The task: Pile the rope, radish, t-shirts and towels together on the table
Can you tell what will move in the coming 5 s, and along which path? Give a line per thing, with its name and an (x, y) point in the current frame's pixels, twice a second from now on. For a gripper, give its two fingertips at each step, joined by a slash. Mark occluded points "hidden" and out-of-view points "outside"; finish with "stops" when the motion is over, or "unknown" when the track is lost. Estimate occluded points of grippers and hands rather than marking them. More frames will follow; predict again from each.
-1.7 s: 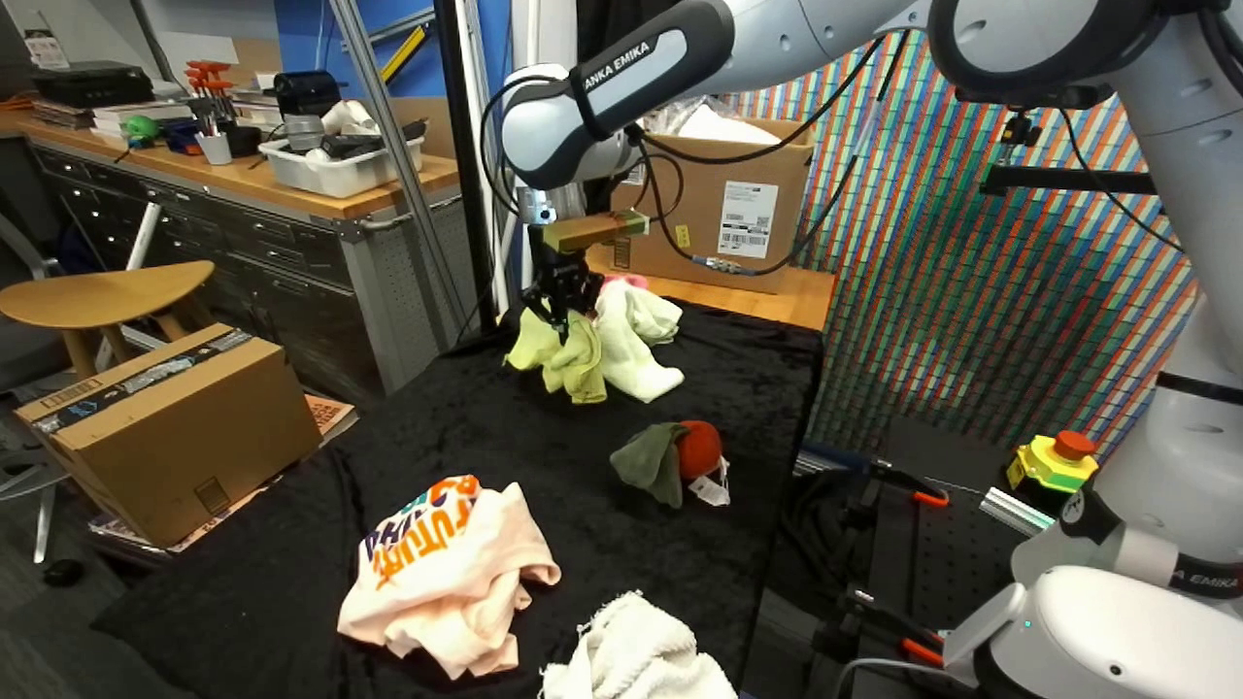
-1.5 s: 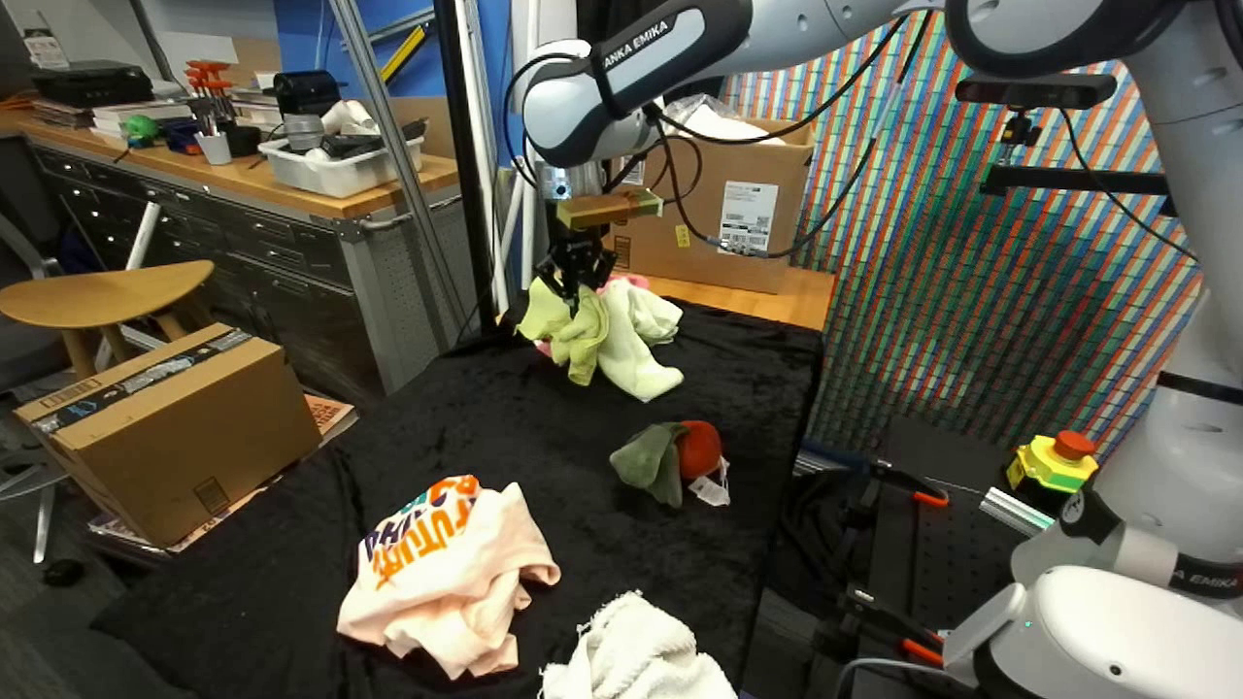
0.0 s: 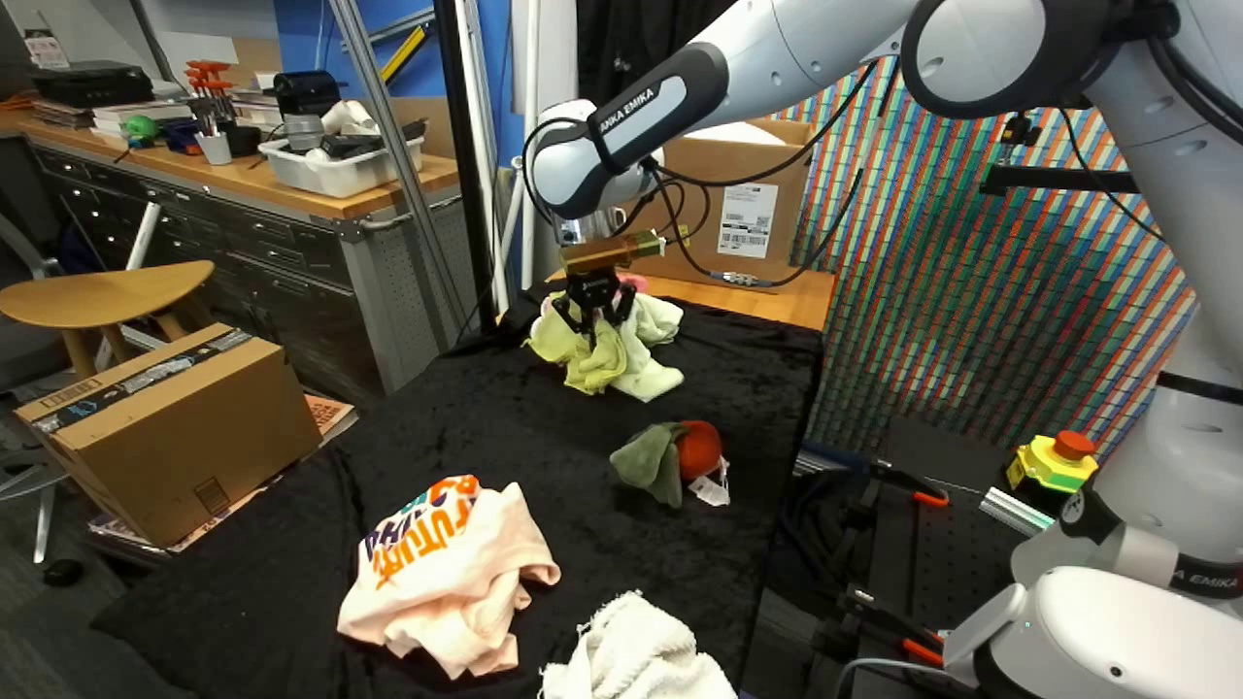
gripper: (613, 347)/(598, 351) (629, 329)/(587, 344) (652, 320)/(612, 343) (674, 363)/(642, 392) (691, 391)/(662, 425) (696, 414)/(665, 448) (702, 433)/(666, 465) (707, 437)/(670, 468) (714, 427)/(675, 456) (720, 430)/(682, 458) (715, 441)/(698, 453)

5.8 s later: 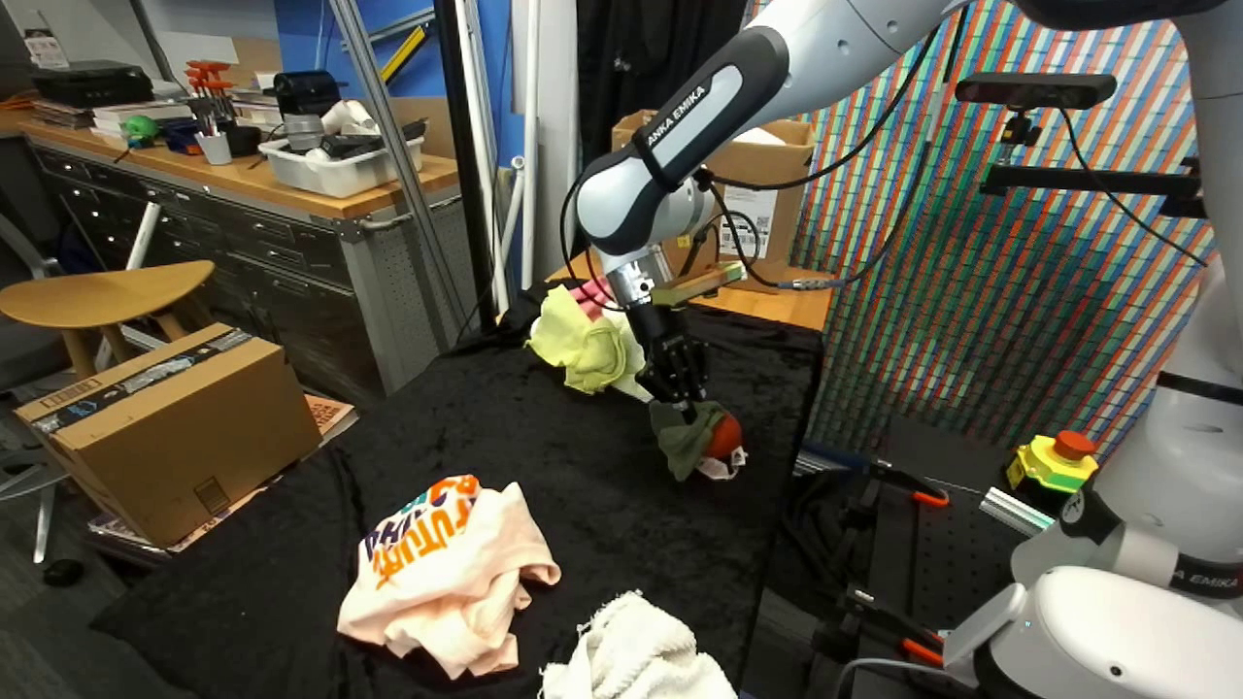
red plush radish with green leaves: (697, 439) (665, 387) (633, 336) (610, 291) (602, 281) (588, 303) (581, 330) stops
gripper: (704, 418)/(697, 423) (677, 371)/(669, 375) (644, 313)/(635, 316) (622, 270)/(612, 270) (623, 249)/(613, 248) (604, 287)/(594, 286) (597, 319)/(587, 319) (601, 320)/(590, 321) (622, 304)/(581, 308) (628, 271)/(575, 282) (587, 303)/(534, 329)

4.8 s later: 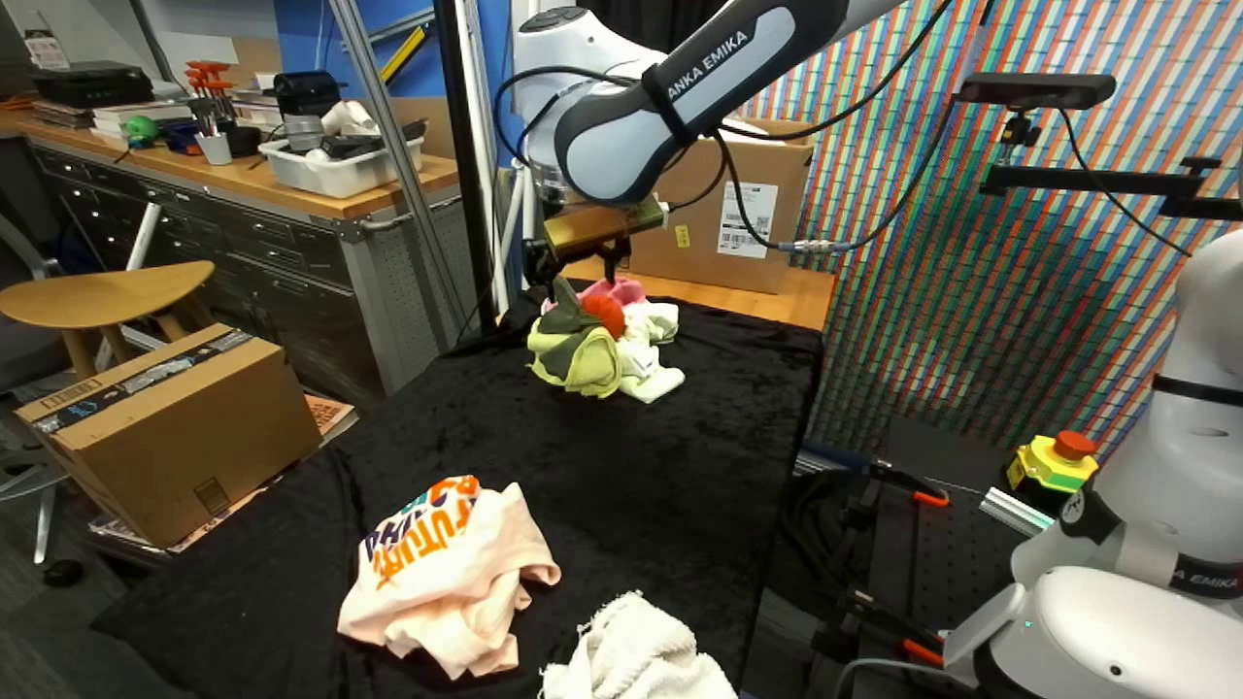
peach printed t-shirt: (447, 573) (447, 573) (447, 573) (447, 573) (447, 573) (447, 576) (448, 580) (449, 582) (454, 563) (474, 504) (505, 419)
gripper: (608, 279)/(555, 297) (556, 356)/(504, 397) (503, 415)/(457, 467) (486, 464)/(445, 514) (492, 501)/(455, 555) (491, 517)/(455, 574) (487, 537)/(462, 579) (478, 549)/(472, 558) (480, 527)/(475, 534) (506, 433)/(501, 437) (536, 354)/(531, 356)

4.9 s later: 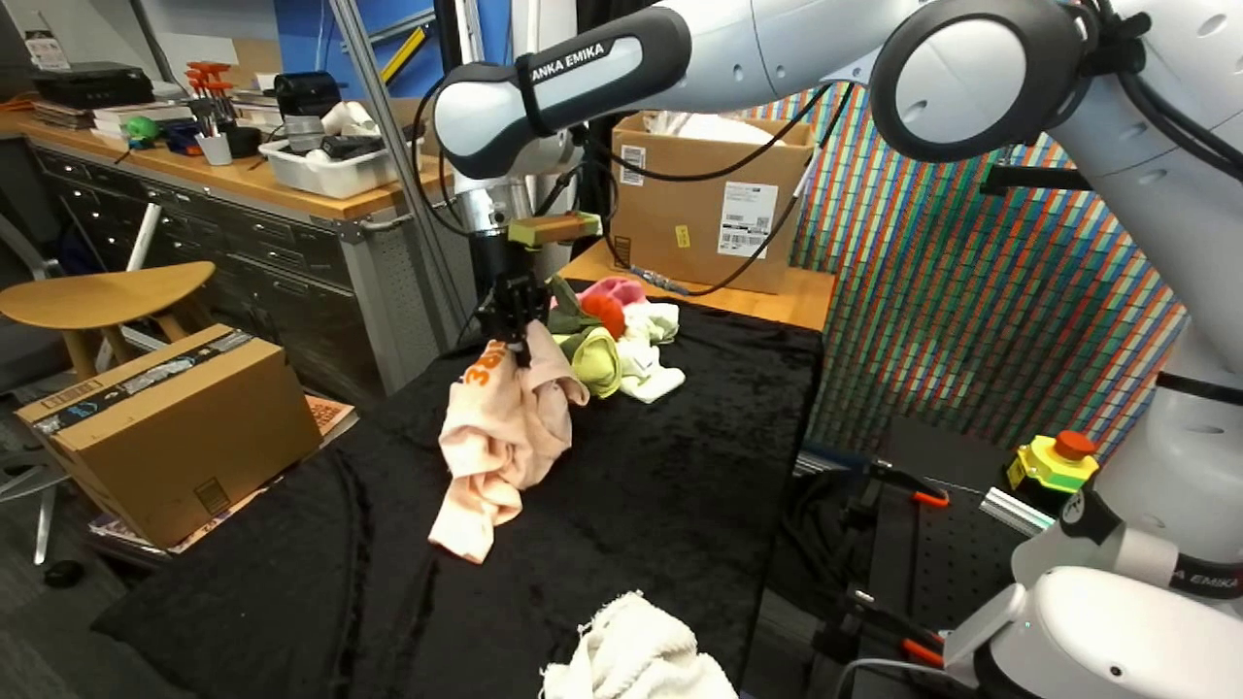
peach printed t-shirt: (503, 427) (521, 364) (539, 344) (554, 342) (555, 352) stops
gripper: (534, 363)/(529, 365) (548, 304)/(543, 306) (571, 284)/(566, 284) (603, 298)/(597, 298) (613, 316)/(606, 317) (613, 321)/(607, 321) (630, 317)/(600, 321) (642, 302)/(591, 311) (648, 296)/(597, 308) (642, 305)/(593, 324) (634, 332)/(588, 361)

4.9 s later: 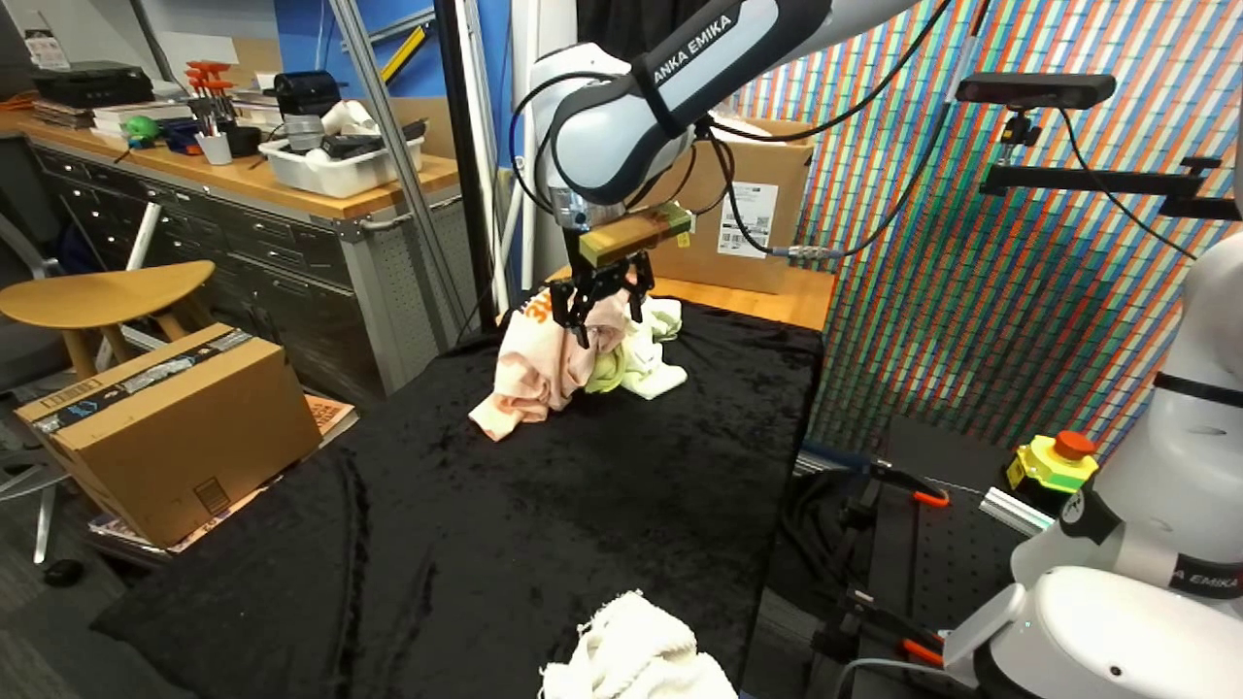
gripper: (636, 321)/(588, 346) (623, 379)/(586, 415) (633, 423)/(614, 466) (618, 448)/(603, 497) (617, 474)/(603, 529) (625, 525)/(610, 588) (620, 557)/(593, 622) (617, 577)/(582, 645) (625, 618)/outside (639, 652)/outside (637, 646)/outside

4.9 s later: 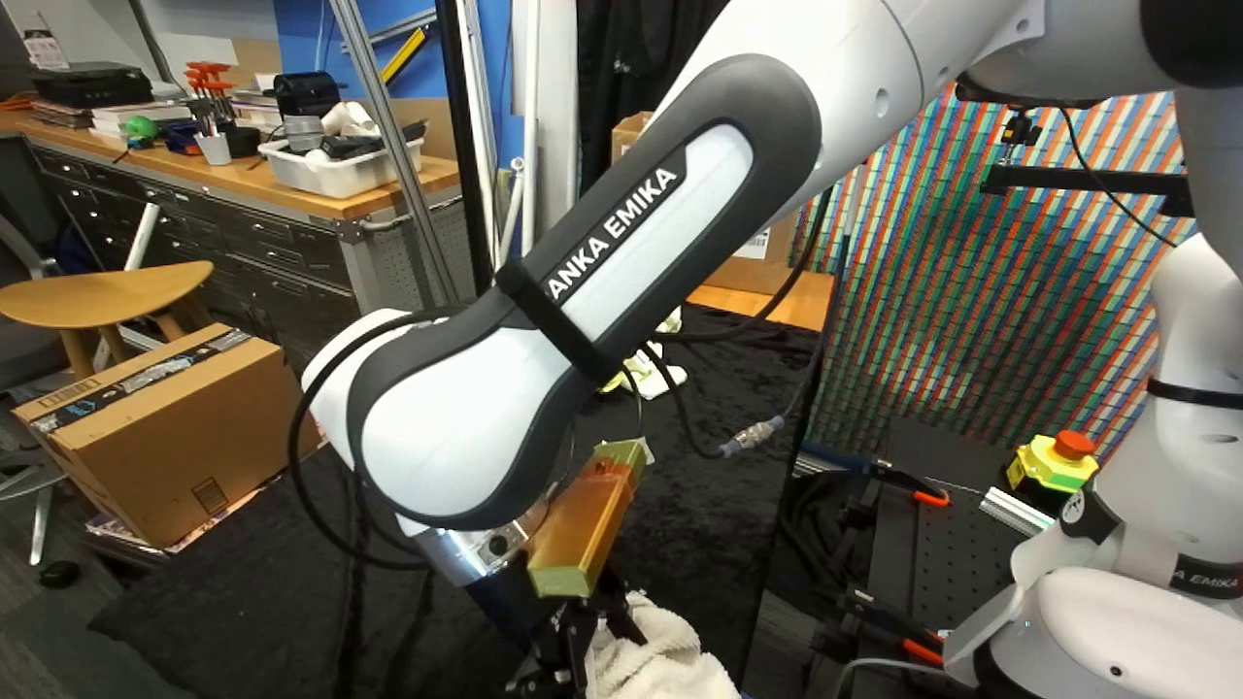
white towel: (643, 664) (649, 665) (658, 662) (658, 631) (629, 577) (629, 463) (616, 385) (593, 355) (583, 357) (593, 363) (603, 369)
gripper: (637, 647)/outside (637, 660)/outside (647, 650)/(645, 666) (650, 569)/(649, 582) (630, 459)/(628, 468) (625, 356)/(621, 362) (616, 292)/(610, 297) (579, 271)/(572, 274) (588, 286)/(580, 289) (617, 314)/(610, 318) (625, 311)/(608, 319)

